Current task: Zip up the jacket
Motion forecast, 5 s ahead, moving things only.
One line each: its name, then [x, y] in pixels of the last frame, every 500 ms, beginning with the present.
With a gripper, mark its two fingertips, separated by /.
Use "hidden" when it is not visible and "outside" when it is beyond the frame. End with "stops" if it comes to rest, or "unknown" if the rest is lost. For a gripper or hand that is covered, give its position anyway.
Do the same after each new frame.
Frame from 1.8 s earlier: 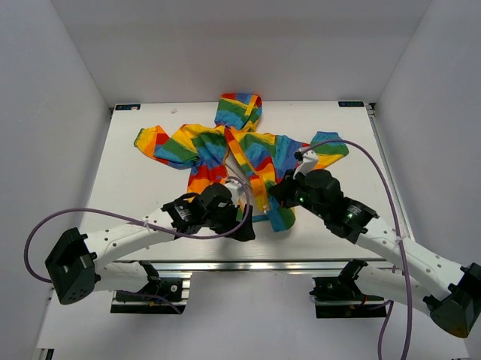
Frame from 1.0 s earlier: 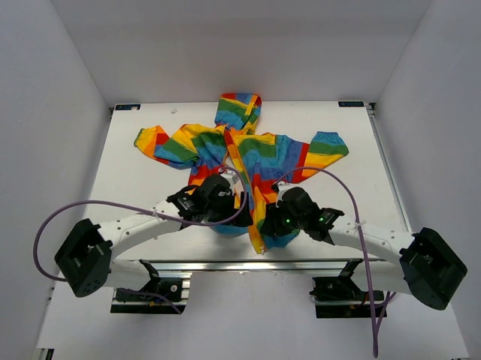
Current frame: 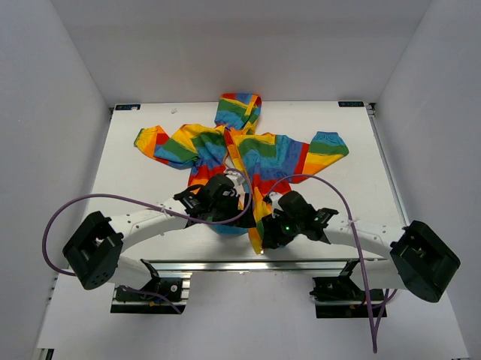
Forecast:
robot's left gripper: [234, 221]/[255, 224] [234, 221]/[255, 225] [233, 222]/[254, 226] [229, 221]/[251, 224] [228, 219]/[251, 219] [223, 230]/[246, 227] [224, 229]/[245, 225] [237, 226]/[241, 226] [236, 225]/[236, 225] [237, 211]/[237, 211] [238, 205]/[238, 205]
robot's right gripper: [262, 246]/[269, 242] [261, 248]/[267, 245] [263, 246]/[263, 246] [271, 227]/[271, 227] [290, 224]/[290, 224] [291, 224]/[291, 224] [291, 223]/[291, 223] [294, 220]/[294, 220] [287, 221]/[287, 221] [269, 222]/[269, 222] [256, 215]/[256, 215]

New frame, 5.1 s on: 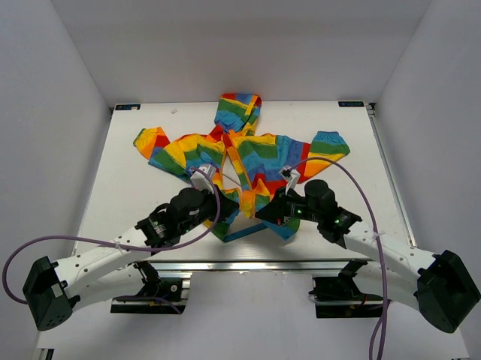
robot's left gripper: [237, 203]/[237, 203] [238, 202]/[238, 202] [237, 201]/[237, 201] [237, 199]/[237, 199] [237, 199]/[237, 199] [239, 198]/[239, 198] [241, 199]/[241, 199] [242, 200]/[242, 200] [245, 204]/[245, 204] [245, 209]/[250, 210] [246, 209]/[246, 209]
robot's right gripper: [255, 214]/[255, 214] [250, 210]/[250, 210] [248, 210]/[248, 210] [248, 210]/[248, 210] [247, 209]/[247, 209] [247, 207]/[247, 207] [248, 204]/[248, 204] [250, 204]/[250, 204] [250, 207]/[250, 207] stops

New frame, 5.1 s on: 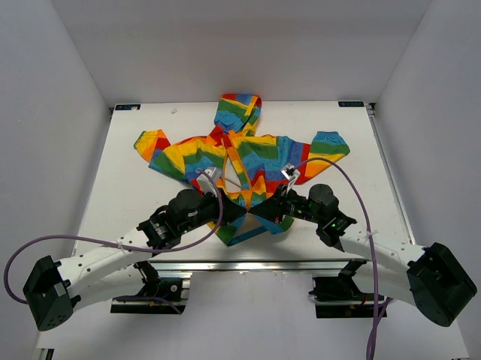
robot's left gripper: [246, 209]/[246, 209] [245, 210]/[245, 210] [245, 212]/[245, 212] [245, 213]/[245, 213] [244, 209]/[244, 209] [251, 198]/[251, 198] stops
robot's right gripper: [250, 209]/[250, 209] [250, 206]/[250, 206] [250, 206]/[250, 206] [251, 217]/[257, 214] [262, 211]/[271, 202] [252, 211]/[261, 200] [249, 209]/[256, 200] [253, 199]/[253, 199] stops

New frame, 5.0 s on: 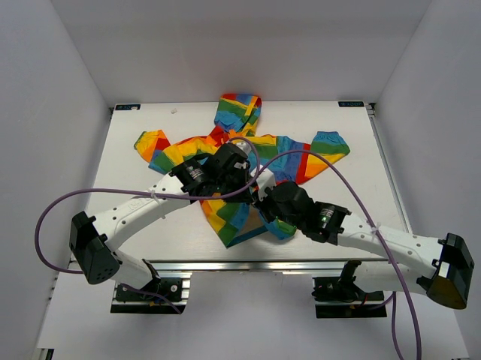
rainbow striped hooded jacket: [242, 167] [242, 167] [242, 167] [242, 167] [242, 167] [242, 167] [242, 167] [242, 167] [242, 168] [242, 172] [242, 178]
robot's left gripper: [251, 200]/[251, 200] [251, 200]/[251, 200] [247, 205]/[247, 205] [225, 214]/[247, 216] [225, 189]/[245, 205] [245, 193]/[258, 219] [243, 192]/[251, 211] [247, 201]/[247, 201] [244, 204]/[244, 204] [245, 221]/[245, 221] [248, 251]/[248, 251]
robot's right gripper: [254, 201]/[254, 201] [256, 199]/[256, 199] [254, 199]/[254, 199] [252, 205]/[252, 205] [256, 200]/[256, 200] [252, 197]/[252, 197] [252, 194]/[252, 194] [252, 194]/[252, 194] [253, 183]/[253, 183] [251, 161]/[251, 161] [258, 113]/[258, 113]

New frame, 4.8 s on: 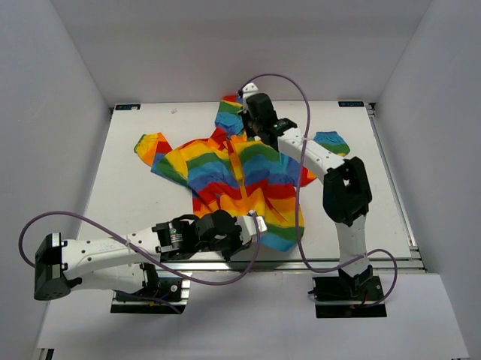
rainbow striped hooded jacket: [242, 176] [241, 181] [241, 182] [241, 183] [241, 183] [241, 183] [241, 184] [241, 186] [244, 176] [236, 182] [229, 187]
robot's left gripper: [249, 245]/[249, 245] [246, 254]/[246, 254] [241, 262]/[241, 262] [242, 262]/[242, 262] [242, 262]/[242, 262] [241, 262]/[241, 262] [241, 262]/[241, 262] [238, 259]/[238, 259] [202, 206]/[202, 206] [170, 197]/[170, 197] [180, 200]/[180, 200]
robot's right gripper: [250, 126]/[250, 126] [265, 146]/[265, 146] [255, 174]/[255, 174] [245, 190]/[246, 189] [238, 193]/[242, 190] [235, 195]/[240, 192] [238, 195]/[240, 194] [244, 190]/[244, 190] [268, 166]/[269, 166] [242, 174]/[250, 171] [236, 177]/[244, 171]

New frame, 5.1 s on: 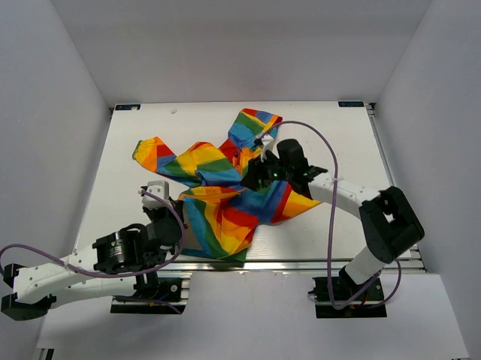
robot's left gripper: [181, 200]/[181, 200] [178, 199]/[178, 199] [179, 200]/[179, 200] [180, 200]/[180, 200] [181, 204]/[181, 204] [192, 225]/[192, 225] [190, 231]/[190, 231] [196, 228]/[196, 228] [187, 245]/[212, 245] [180, 212]/[206, 206] [150, 164]/[170, 150]
robot's right gripper: [240, 183]/[248, 177] [240, 199]/[249, 192] [233, 194]/[240, 188] [232, 190]/[234, 189] [236, 183]/[236, 183] [246, 161]/[246, 161] [262, 138]/[262, 138] [257, 127]/[257, 127] [274, 140]/[294, 134] [289, 178]/[311, 178] [305, 165]/[328, 169]

